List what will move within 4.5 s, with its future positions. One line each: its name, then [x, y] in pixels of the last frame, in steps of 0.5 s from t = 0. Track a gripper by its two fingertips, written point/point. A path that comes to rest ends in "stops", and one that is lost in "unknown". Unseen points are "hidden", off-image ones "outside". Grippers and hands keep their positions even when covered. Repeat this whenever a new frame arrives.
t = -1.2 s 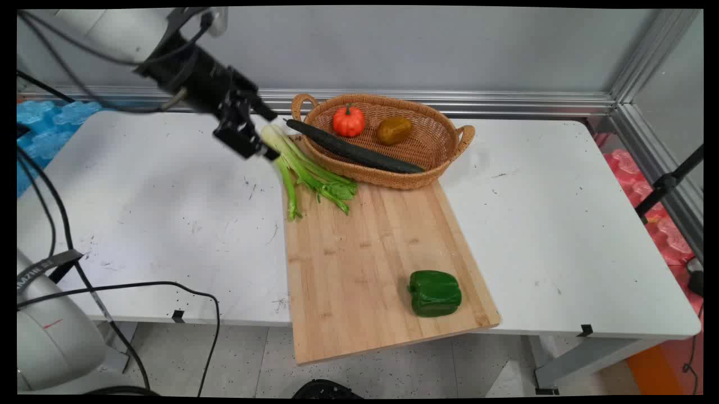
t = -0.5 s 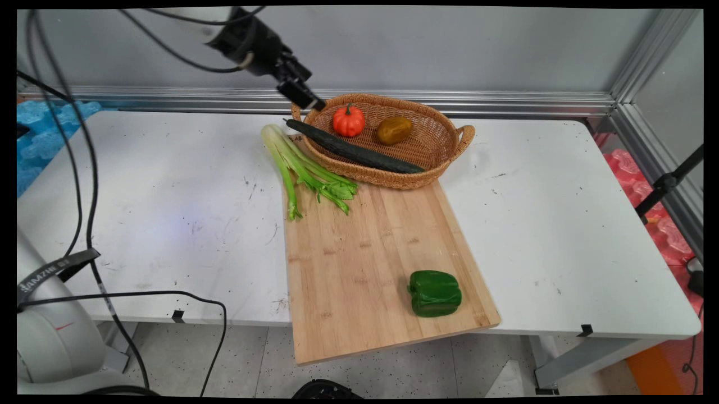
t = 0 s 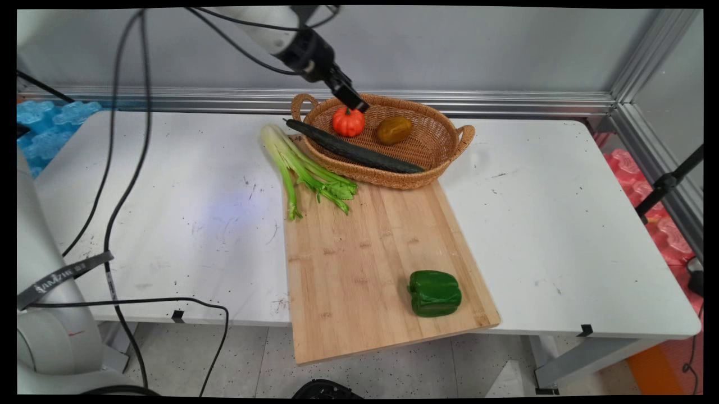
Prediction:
brown potato: [394, 130] [394, 130] [394, 130] [394, 130] [392, 124] [381, 109] [365, 109] [348, 140] [336, 191] [325, 242]
robot gripper: [356, 108]/[366, 108] [389, 125]/[388, 117] [399, 135]/[392, 120] [401, 139]/[393, 124] [397, 132]/[390, 118] [385, 119]/[378, 105] [367, 121]/[361, 105] [347, 153]/[344, 132] [333, 206]/[334, 179] [318, 259]/[324, 226]

